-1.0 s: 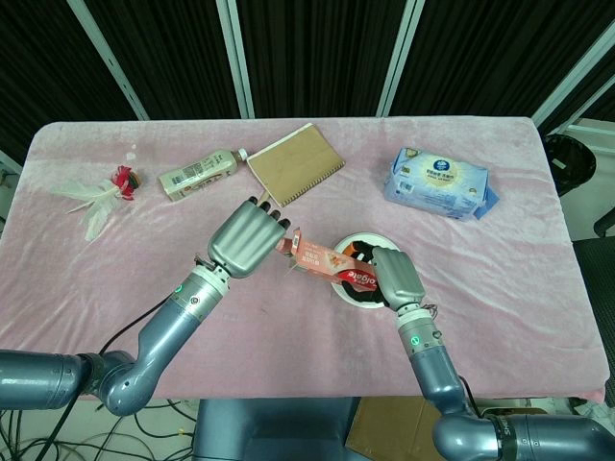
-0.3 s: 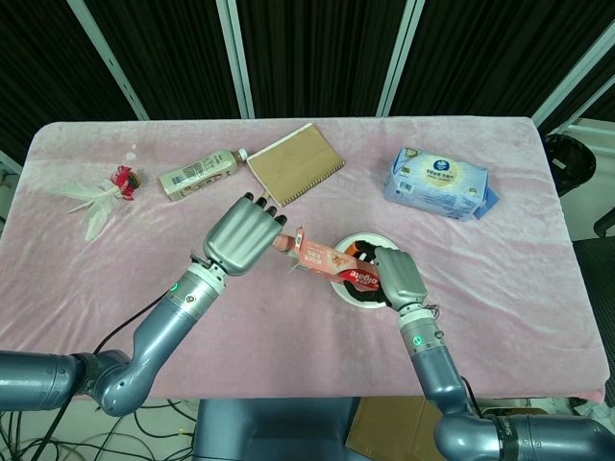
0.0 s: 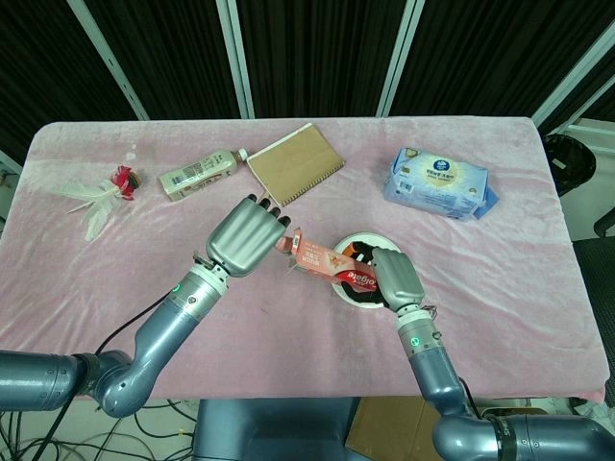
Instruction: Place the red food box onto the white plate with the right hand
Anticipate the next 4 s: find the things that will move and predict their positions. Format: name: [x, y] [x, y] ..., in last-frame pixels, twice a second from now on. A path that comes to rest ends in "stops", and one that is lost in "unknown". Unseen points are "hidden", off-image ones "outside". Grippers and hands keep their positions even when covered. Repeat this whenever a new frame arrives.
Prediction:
red Colgate toothpaste box: [335, 266] [334, 265] [340, 261] [350, 256] [363, 236] [379, 242] [392, 263] [389, 274] [375, 275]
left robot hand: [260, 250] [267, 251] [297, 257] [315, 261] [291, 263] [221, 287] [159, 314] [144, 315] [145, 318]

